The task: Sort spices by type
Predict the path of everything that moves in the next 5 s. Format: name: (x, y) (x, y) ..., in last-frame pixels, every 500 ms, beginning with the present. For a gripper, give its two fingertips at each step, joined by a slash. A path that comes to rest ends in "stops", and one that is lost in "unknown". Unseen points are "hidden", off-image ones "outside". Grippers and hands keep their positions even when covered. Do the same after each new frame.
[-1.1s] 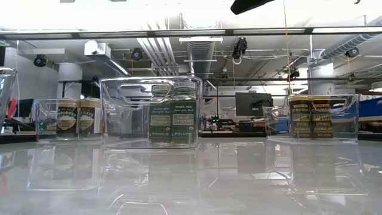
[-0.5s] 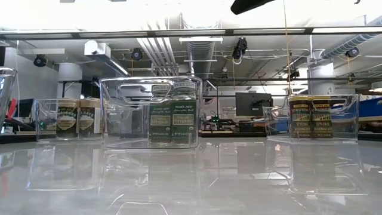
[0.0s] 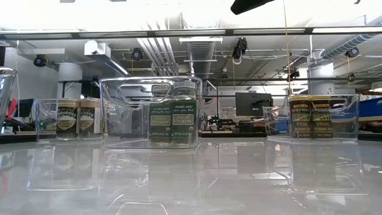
robot's left gripper: outside outside outside outside (117, 8)/(117, 8) (125, 36)/(125, 36) (126, 47)/(126, 47) (120, 57)/(120, 57) (108, 77)/(108, 77) (106, 67)/(106, 67) (102, 62)/(102, 62)
robot's right gripper: outside/(233, 11) outside/(233, 11) outside/(191, 10) (81, 37)/(110, 49) (137, 65)/(149, 63) (214, 44)/(218, 49) (259, 13)/(252, 26) (281, 12)/(275, 22) (295, 27)/(295, 27) (299, 46)/(299, 46) (300, 65)/(300, 65)

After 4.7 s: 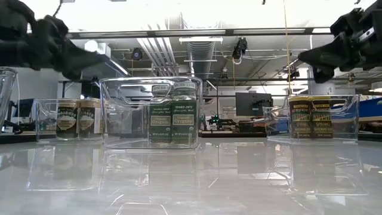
robot's left gripper: (105, 61)/(105, 61) (101, 56)/(101, 56) (99, 56)/(99, 56) (100, 62)/(100, 62) stops

